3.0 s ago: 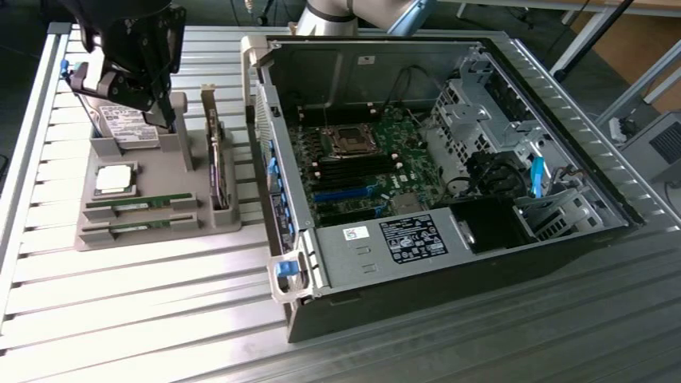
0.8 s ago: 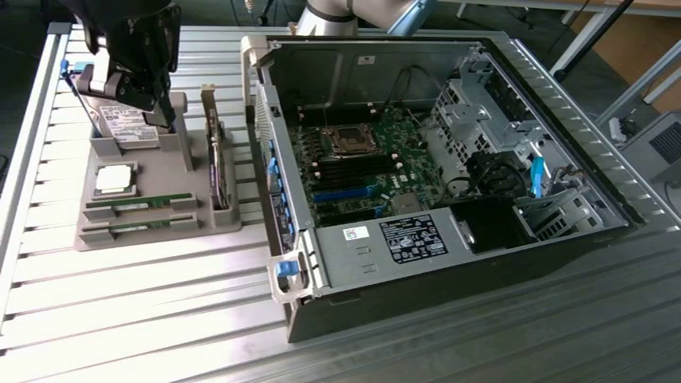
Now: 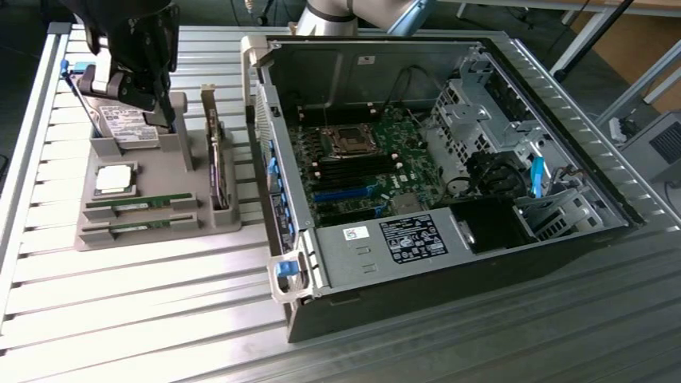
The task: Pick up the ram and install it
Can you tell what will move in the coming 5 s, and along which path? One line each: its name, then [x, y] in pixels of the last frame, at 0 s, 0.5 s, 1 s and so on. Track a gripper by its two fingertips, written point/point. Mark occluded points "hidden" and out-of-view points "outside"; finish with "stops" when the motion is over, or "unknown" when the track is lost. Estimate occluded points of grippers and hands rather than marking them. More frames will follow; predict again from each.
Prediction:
gripper: [164, 120]/[164, 120] [163, 120]/[163, 120] [163, 120]/[163, 120] [163, 120]/[163, 120] [163, 120]/[163, 120] [163, 120]/[163, 120] [164, 114]/[162, 126] [164, 112]/[161, 130] [156, 116]/[152, 135] [152, 119]/[148, 137] [152, 122]/[149, 141]

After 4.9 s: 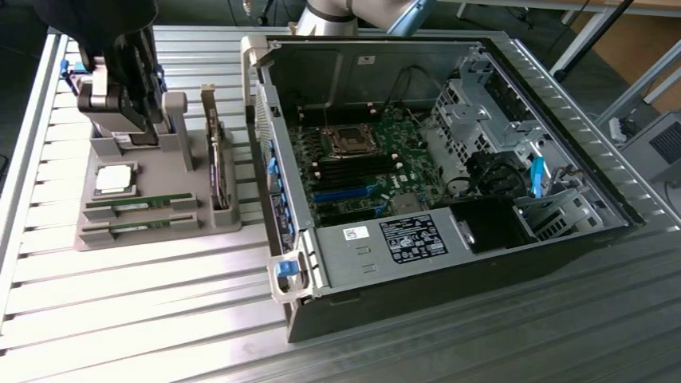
gripper: [152, 121]/[148, 140] [153, 123]/[149, 142] [153, 125]/[149, 144] [153, 126]/[150, 145] [154, 129]/[150, 147] [154, 130]/[151, 149] [155, 133]/[152, 152] [156, 135]/[152, 154] [157, 139]/[154, 158] [158, 142]/[154, 160] [158, 145]/[155, 163]

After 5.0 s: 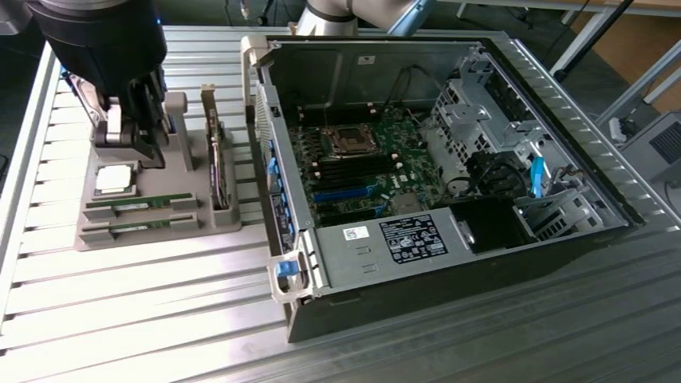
gripper: [158, 145]/[155, 163] [159, 147]/[156, 165] [160, 148]/[157, 167] [160, 150]/[157, 168] [161, 152]/[158, 170] [161, 153]/[158, 171] [162, 155]/[159, 173] [162, 157]/[159, 175] stops

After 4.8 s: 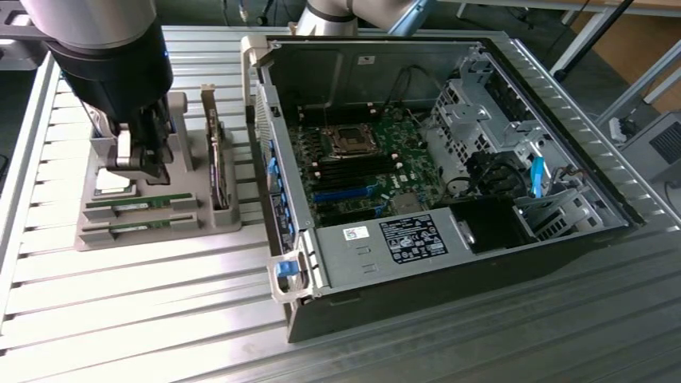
gripper: [163, 161]/[161, 179] [164, 163]/[161, 181] [164, 164]/[161, 182] [164, 165]/[162, 183] [166, 169]/[163, 187] [166, 170]/[163, 188] [166, 171]/[164, 189] [167, 174]/[164, 192] [169, 181]/[167, 198] stops

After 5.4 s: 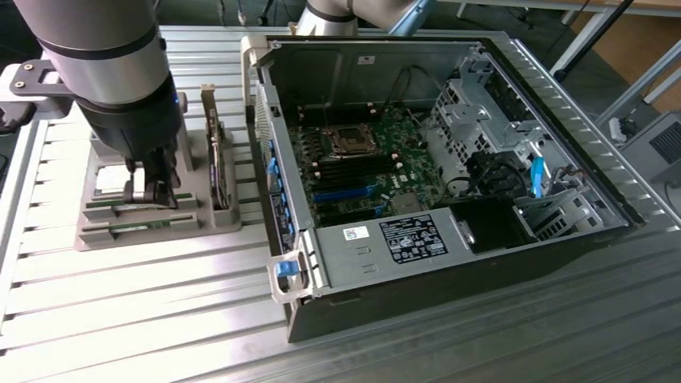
gripper: [171, 187]/[169, 204] [172, 188]/[169, 206] [172, 190]/[170, 208] [172, 191]/[170, 209] [173, 193]/[171, 210] [173, 194]/[171, 212] [173, 195]/[171, 213] stops

